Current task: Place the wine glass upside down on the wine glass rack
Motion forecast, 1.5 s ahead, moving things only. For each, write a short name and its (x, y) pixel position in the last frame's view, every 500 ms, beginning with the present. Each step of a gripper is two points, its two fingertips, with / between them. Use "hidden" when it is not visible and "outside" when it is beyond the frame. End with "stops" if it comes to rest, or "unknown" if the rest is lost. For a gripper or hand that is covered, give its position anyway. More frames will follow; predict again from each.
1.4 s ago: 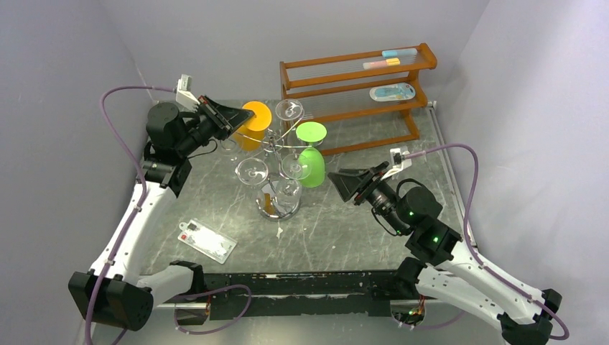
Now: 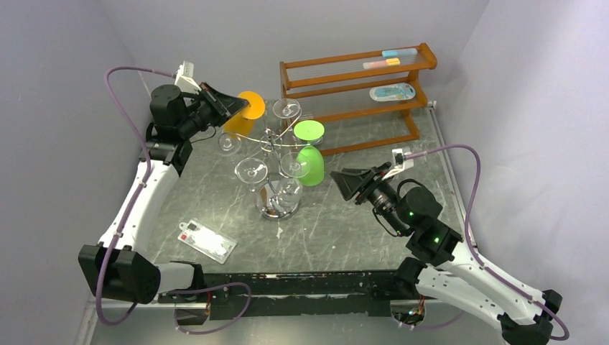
orange wine glass: (244, 113) (245, 120) (249, 127) (251, 132)
robot's left gripper: (245, 101)/(246, 101) (237, 104)/(242, 101) (188, 109)/(213, 104) (147, 151)/(184, 146)
robot's right gripper: (333, 171)/(343, 169) (331, 171)/(341, 169) (342, 167)/(355, 166) (387, 158)/(417, 160)

